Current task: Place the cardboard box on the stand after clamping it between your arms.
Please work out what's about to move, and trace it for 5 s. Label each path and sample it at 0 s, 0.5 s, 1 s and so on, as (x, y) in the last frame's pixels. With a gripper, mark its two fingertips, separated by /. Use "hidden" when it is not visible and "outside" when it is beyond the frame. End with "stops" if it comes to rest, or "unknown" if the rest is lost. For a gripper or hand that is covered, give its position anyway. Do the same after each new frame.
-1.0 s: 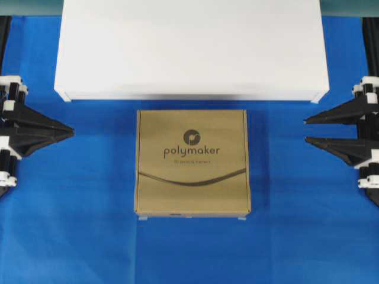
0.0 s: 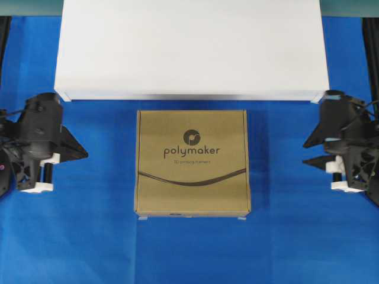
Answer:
brown cardboard box: (192, 163) (192, 163) (192, 163) (192, 162) (193, 158) (191, 140) (188, 125) (192, 101) (195, 70) (197, 50) (198, 37)
robot's left gripper: (91, 152)/(90, 156) (111, 142)/(108, 181) (133, 145)/(131, 182) (148, 145)/(146, 182) (152, 141)/(150, 178) (146, 115)/(144, 159) (142, 98)/(142, 143) (150, 76)/(150, 118) (151, 44)/(153, 85) (158, 14)/(163, 54) (158, 6)/(164, 45)
robot's right gripper: (300, 157)/(300, 150) (283, 178)/(285, 141) (251, 178)/(253, 143) (236, 177)/(238, 142) (236, 174)/(238, 139) (243, 158)/(245, 117) (239, 145)/(243, 103) (240, 121)/(244, 81) (239, 90)/(243, 52) (241, 71)/(246, 35) (239, 51)/(242, 16)

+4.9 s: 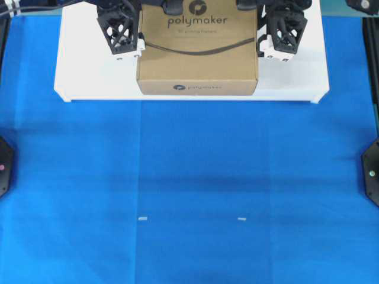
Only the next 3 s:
brown cardboard box: (198, 38) (198, 33) (198, 29) (197, 30) (198, 33) stops
robot's left gripper: (159, 10)/(164, 49) outside/(165, 35) outside/(167, 35) outside/(160, 34) outside/(156, 36) outside/(133, 33) (97, 4)/(110, 43)
robot's right gripper: (240, 55)/(243, 19) (238, 41)/(240, 6) (238, 46)/(240, 13) (240, 44)/(243, 12) (249, 49)/(253, 19) (256, 46)/(259, 15) (284, 46)/(290, 13)

